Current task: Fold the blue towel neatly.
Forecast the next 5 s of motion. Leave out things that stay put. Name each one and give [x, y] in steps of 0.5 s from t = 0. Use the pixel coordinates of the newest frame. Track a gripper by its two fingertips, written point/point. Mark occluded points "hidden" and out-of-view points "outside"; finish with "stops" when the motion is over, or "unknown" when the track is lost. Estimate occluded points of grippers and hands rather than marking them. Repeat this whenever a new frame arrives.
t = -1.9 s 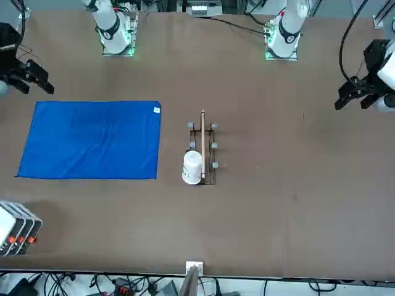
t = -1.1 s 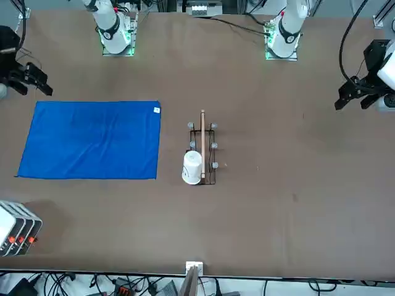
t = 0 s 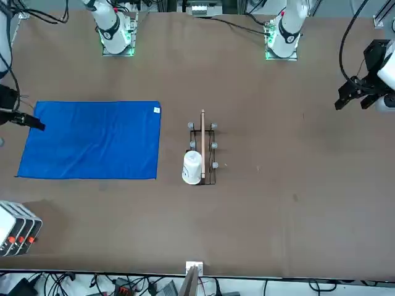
left gripper: [44, 128]/[41, 129] [43, 131]/[40, 133] [40, 128]/[34, 129] [39, 123]/[30, 124] [39, 116]/[30, 117] [38, 109]/[29, 111] [40, 106]/[31, 107] [42, 106]/[36, 108] [44, 106]/[39, 107] [45, 105]/[39, 107] [45, 107]/[42, 108]

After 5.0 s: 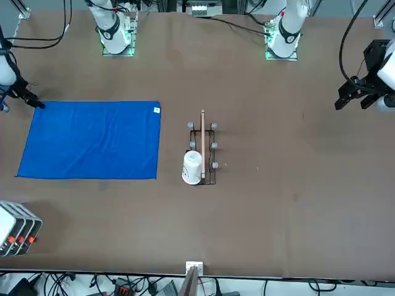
blue towel: [93, 140] [93, 140] [92, 140] [92, 140] [92, 140] [92, 140] [94, 140] [99, 141] [108, 142] [115, 142] [119, 141]
left gripper: [45, 107]/[42, 108] [47, 110]/[44, 111] [46, 109]/[43, 111] [44, 108]/[41, 110] [42, 107]/[39, 109] [43, 109]/[40, 111] [48, 111]/[46, 113] [59, 112]/[58, 114] [77, 111]/[76, 114] [99, 110]/[98, 112] [116, 107]/[114, 110]

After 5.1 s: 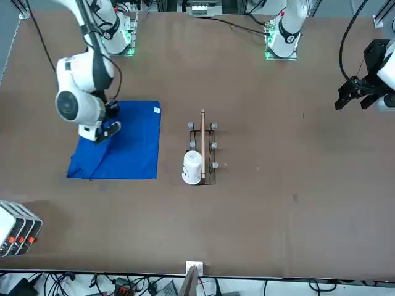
left gripper: [119, 107]/[118, 109] [137, 102]/[135, 104] [145, 101]/[143, 103] [153, 100]/[151, 102] [157, 100]/[155, 102] [159, 100]/[157, 102] [161, 100]/[158, 101] [163, 99]/[157, 100] [165, 99]/[157, 99] [162, 105]/[152, 104] [149, 127]/[146, 131]

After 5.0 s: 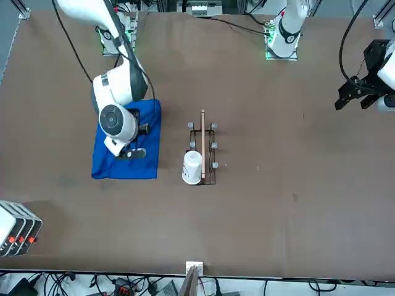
left gripper: [149, 127]/[146, 131] [139, 147]/[135, 150] [128, 163]/[123, 166] [128, 170]/[123, 173] [130, 172]/[125, 175] [130, 172]/[126, 174] [129, 171]/[127, 173] [129, 171]/[127, 172] [130, 170]/[128, 171] [132, 168]/[130, 169] [144, 164]/[142, 165]

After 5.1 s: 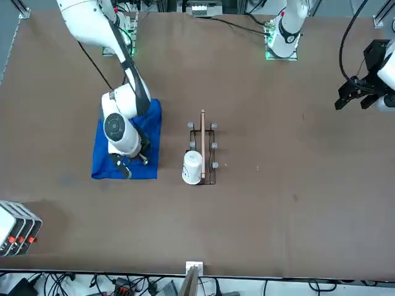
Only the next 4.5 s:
left gripper: [147, 163]/[146, 164] [156, 167]/[154, 169] [162, 170]/[161, 171] [163, 168]/[161, 171] [154, 162]/[151, 167] [146, 157]/[141, 163] [107, 149]/[90, 152] [69, 136]/[43, 136] [53, 114]/[27, 113] [51, 101]/[25, 100]

